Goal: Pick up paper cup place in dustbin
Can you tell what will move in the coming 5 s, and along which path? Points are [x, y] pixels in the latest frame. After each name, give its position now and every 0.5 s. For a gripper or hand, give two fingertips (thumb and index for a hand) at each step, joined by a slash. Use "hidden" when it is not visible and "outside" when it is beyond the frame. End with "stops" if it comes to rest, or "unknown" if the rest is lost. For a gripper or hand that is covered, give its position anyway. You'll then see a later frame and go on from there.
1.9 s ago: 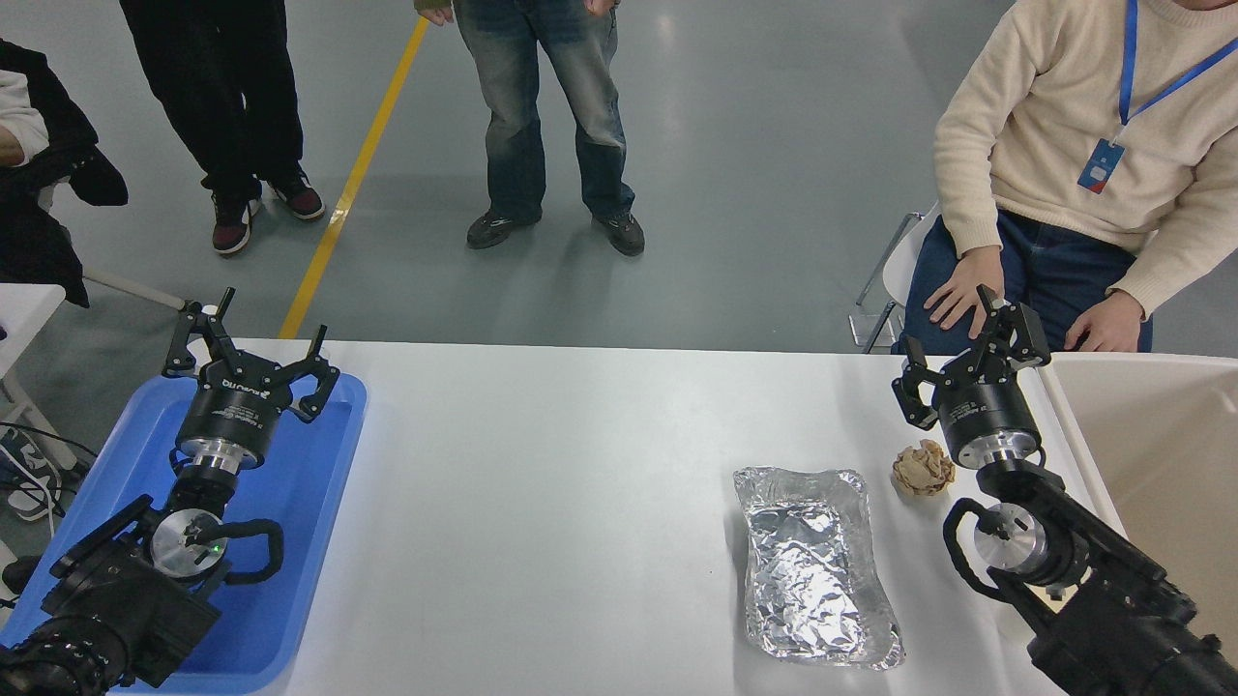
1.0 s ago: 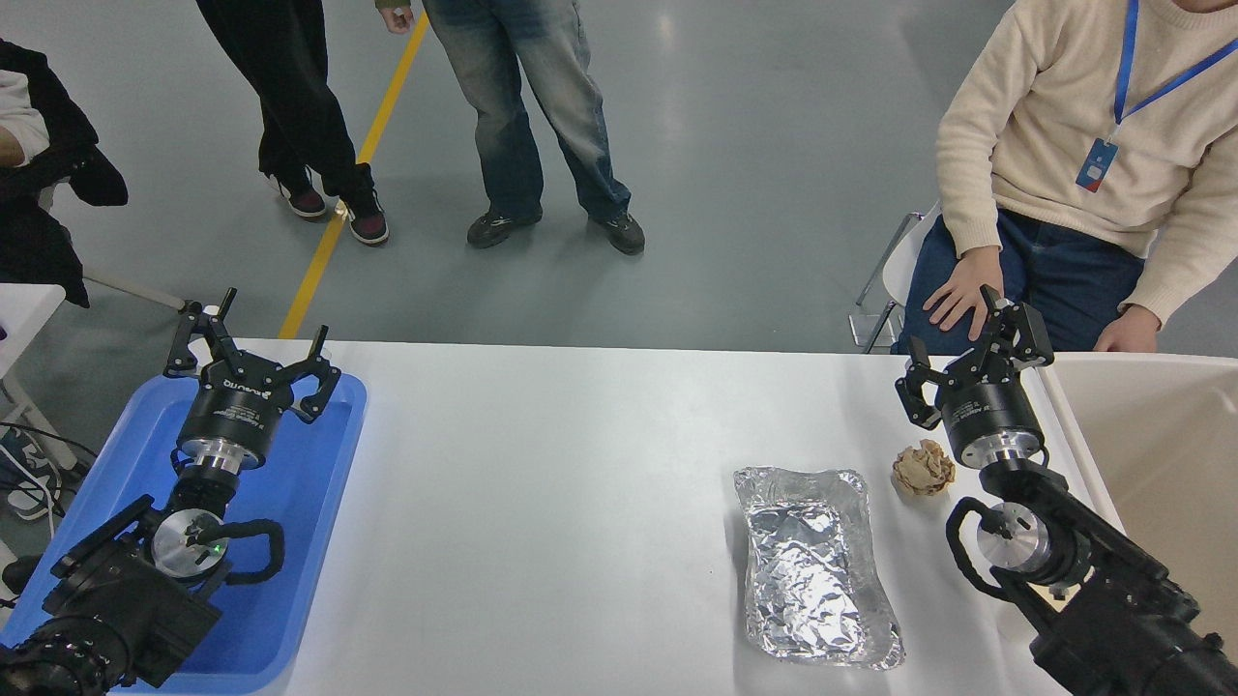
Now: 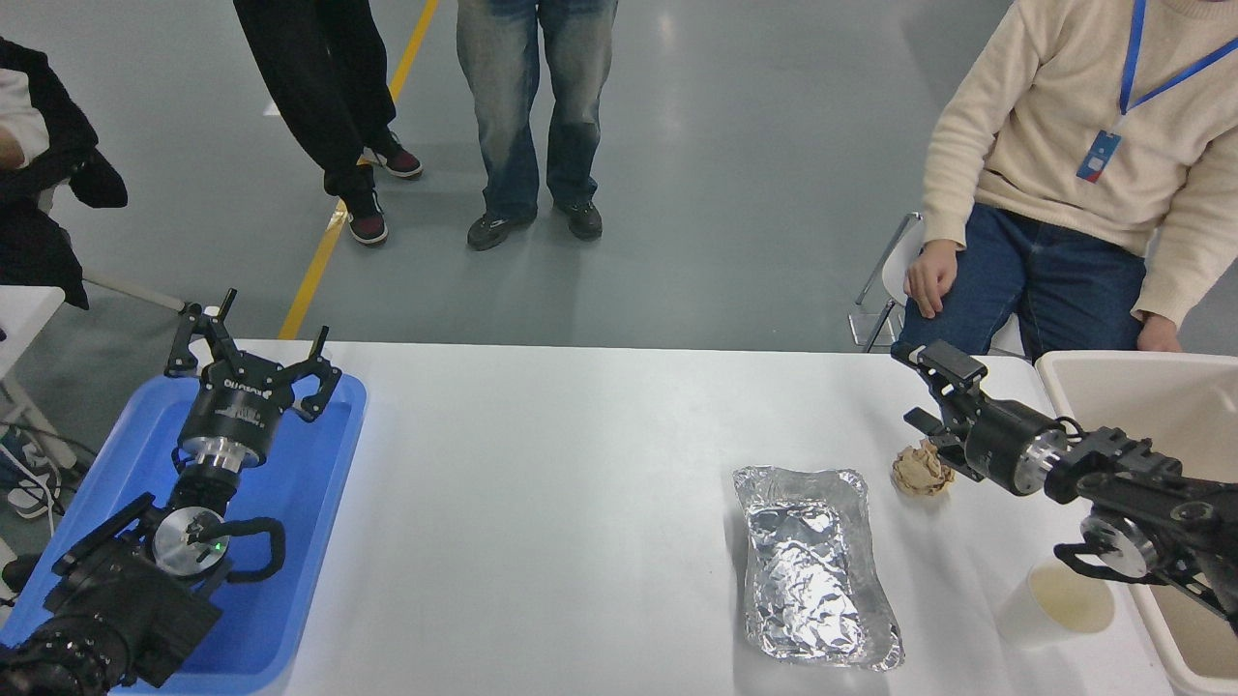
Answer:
left hand: [946, 292]/[934, 315] [912, 288]/[904, 305] [914, 288]/[909, 305] stops
robot's right gripper: [895, 349]/[902, 408] [903, 380]/[949, 420] [929, 367]/[1000, 396] [995, 388]/[1096, 375] [1077, 273]/[1205, 255] [1051, 250]/[1176, 243] [1153, 356]/outside [1176, 493]/outside [1101, 516]/[1203, 541] [1085, 566]/[1182, 590] [1074, 589]/[1168, 615]

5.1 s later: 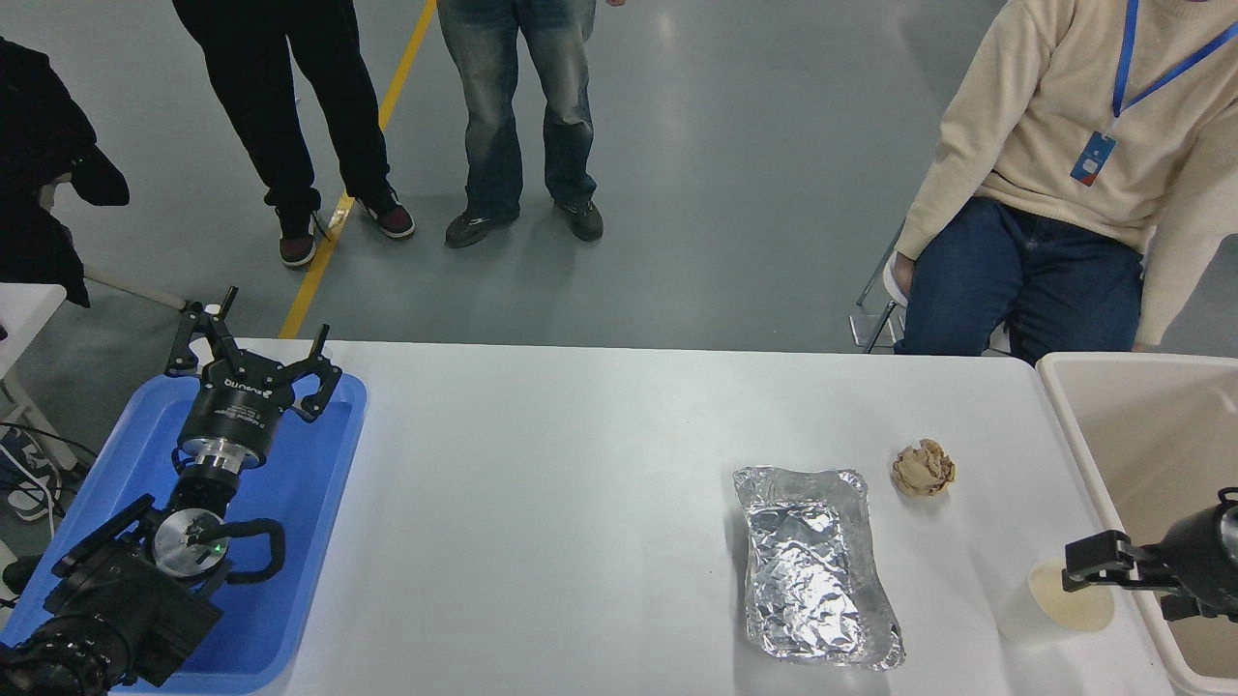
white paper cup: [1054, 601] [1054, 601] [1056, 596] [1062, 586] [1075, 549] [1108, 446] [1150, 328] [1172, 255] hidden hidden hidden
robot's right gripper: [1073, 591]/[1167, 617] [1070, 604]/[1115, 618] [1099, 610]/[1099, 610] [1106, 601]/[1106, 601] [1122, 559]/[1122, 559] [1161, 455]/[1161, 455] [1226, 311]/[1226, 311] outside outside outside outside

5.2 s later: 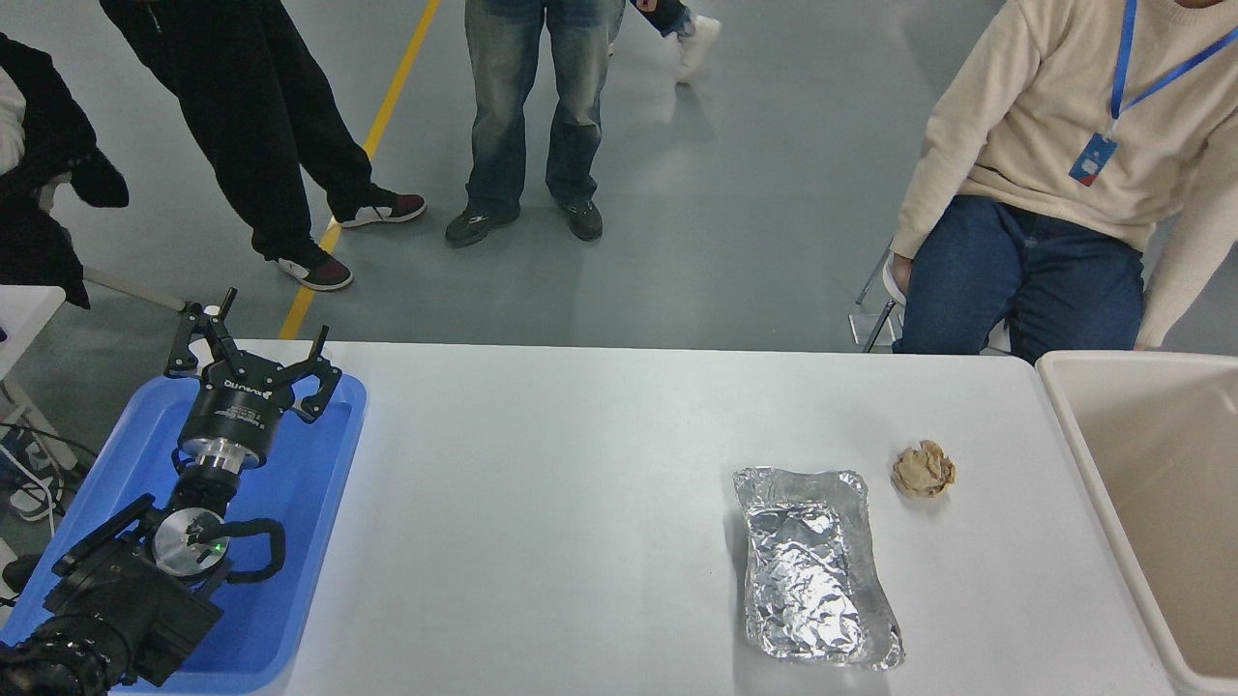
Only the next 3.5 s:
robot's right gripper: outside outside outside outside [1230, 496]/outside [1112, 525]/[1207, 576] [1054, 480]/[1158, 513] [972, 400]/[1077, 404]

